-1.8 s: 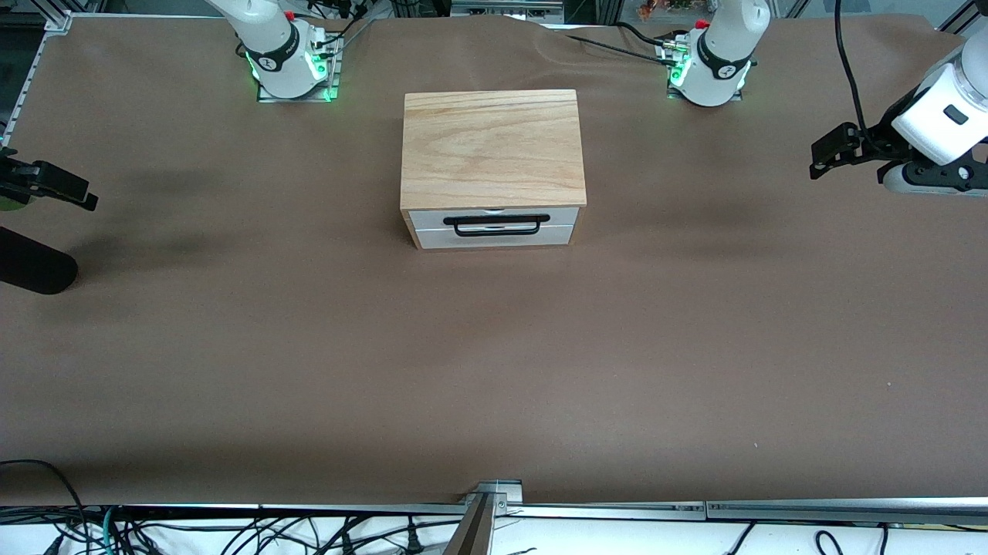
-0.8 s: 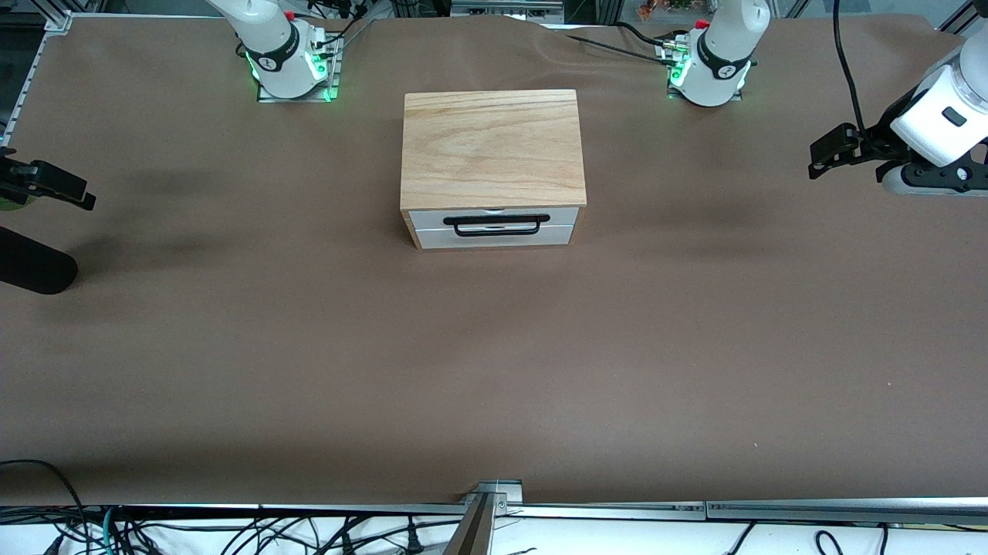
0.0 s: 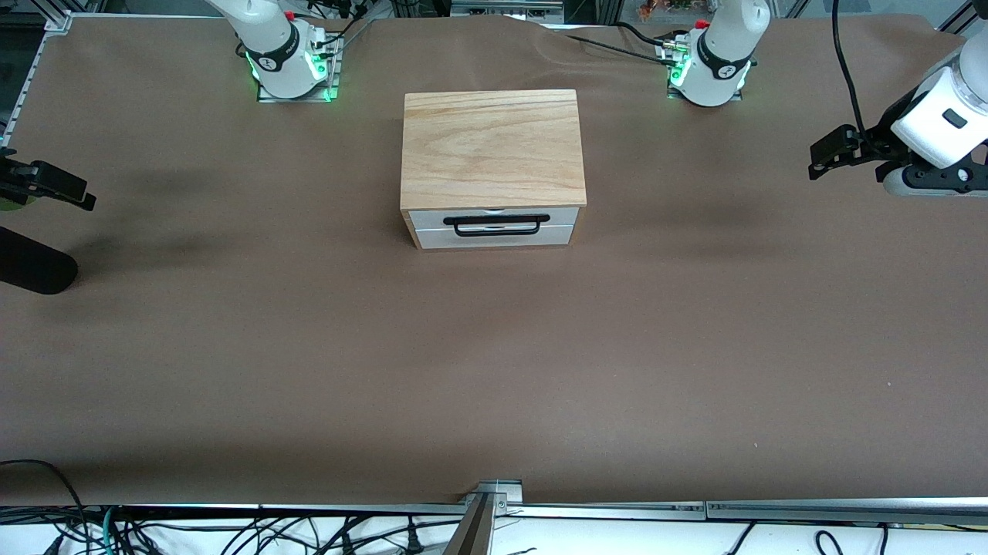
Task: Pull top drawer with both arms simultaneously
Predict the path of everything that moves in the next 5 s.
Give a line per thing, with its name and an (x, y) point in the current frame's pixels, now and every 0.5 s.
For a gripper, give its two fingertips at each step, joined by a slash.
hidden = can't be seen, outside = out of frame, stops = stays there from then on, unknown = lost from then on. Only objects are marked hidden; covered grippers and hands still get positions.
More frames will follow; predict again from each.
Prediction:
robot's left gripper: (813, 172)/(874, 174) (812, 172)/(874, 174) (812, 172)/(874, 174) (812, 173)/(873, 174) (803, 193)/(862, 193) (792, 245)/(849, 245) (693, 286)/(734, 288) (624, 270)/(649, 281) (586, 248)/(599, 270) (541, 224)/(547, 251) (521, 221)/(523, 239)
robot's right gripper: (29, 198)/(90, 204) (28, 199)/(90, 205) (28, 199)/(90, 205) (28, 199)/(90, 205) (70, 217)/(128, 220) (178, 236)/(214, 234) (281, 274)/(292, 268) (368, 271)/(372, 261) (409, 266)/(410, 252) (444, 254)/(443, 236) (455, 241)/(453, 221)

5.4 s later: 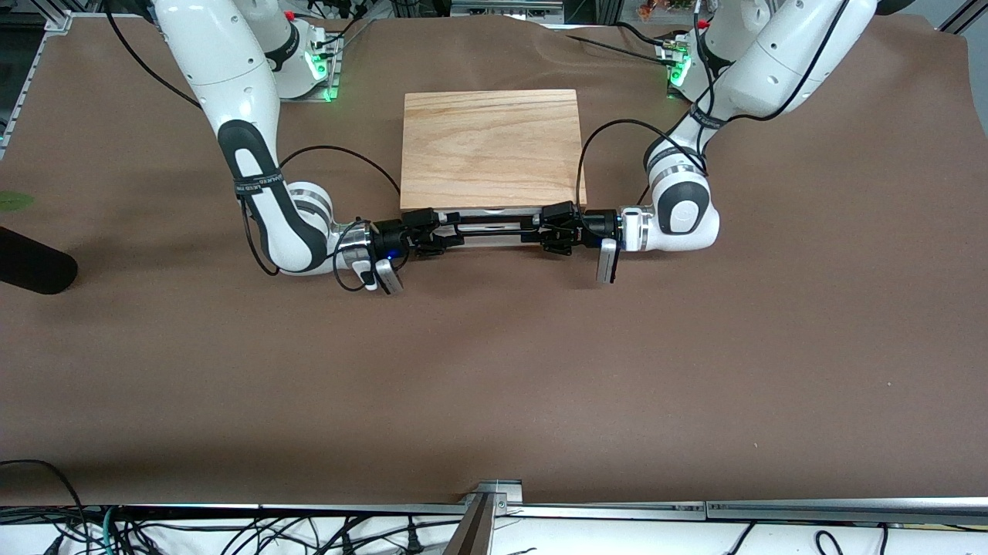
white-front wooden drawer with black handle: (494, 174) (494, 174) (494, 174) (494, 174) (494, 174) (494, 174) (494, 174) (494, 175) (494, 182) (494, 193) (494, 204)
robot's left gripper: (520, 224)/(521, 236) (519, 224)/(519, 234) (519, 223)/(519, 230) (519, 222)/(519, 226) (519, 222)/(519, 226) (519, 222)/(519, 226) (519, 222)/(519, 226) (520, 223)/(519, 227) (520, 231)/(520, 234) (520, 243)/(520, 245) (521, 255)/(521, 257)
robot's right gripper: (465, 237)/(462, 217) (475, 237)/(473, 220) (478, 234)/(477, 222) (474, 235)/(473, 224) (474, 233)/(472, 222) (473, 229)/(473, 225) (473, 229)/(473, 225) (474, 231)/(473, 227) (474, 238)/(473, 234) (474, 250)/(473, 247) (474, 263)/(473, 259)

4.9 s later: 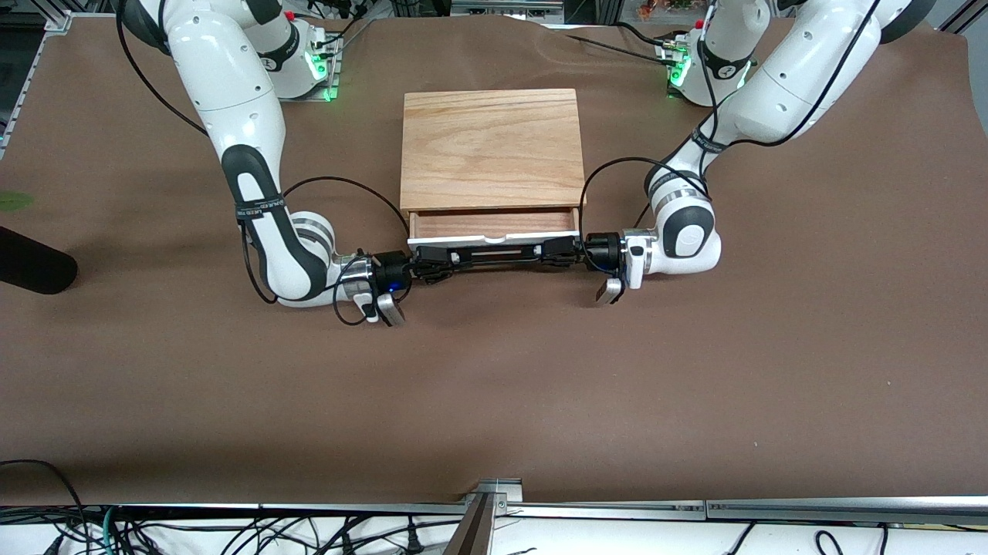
white-front wooden drawer with black handle: (494, 202) (494, 216) (496, 224) (496, 231) stops
robot's left gripper: (521, 253)/(521, 255) (522, 265)/(521, 267) (523, 273)/(523, 275) (524, 282)/(524, 283) (524, 284)/(524, 285) (528, 283)/(529, 284) (547, 283)/(546, 285) (611, 285)/(619, 294) (689, 258)/(716, 278) (738, 240)/(778, 266) (787, 200)/(841, 209)
robot's right gripper: (474, 260)/(473, 257) (474, 274)/(474, 270) (475, 282)/(475, 279) (476, 292)/(476, 289) (476, 294)/(476, 291) (435, 344)/(434, 337) (409, 351)/(412, 339) (322, 338)/(343, 325) (232, 301)/(262, 289) (153, 252)/(203, 252) (73, 239)/(131, 247)

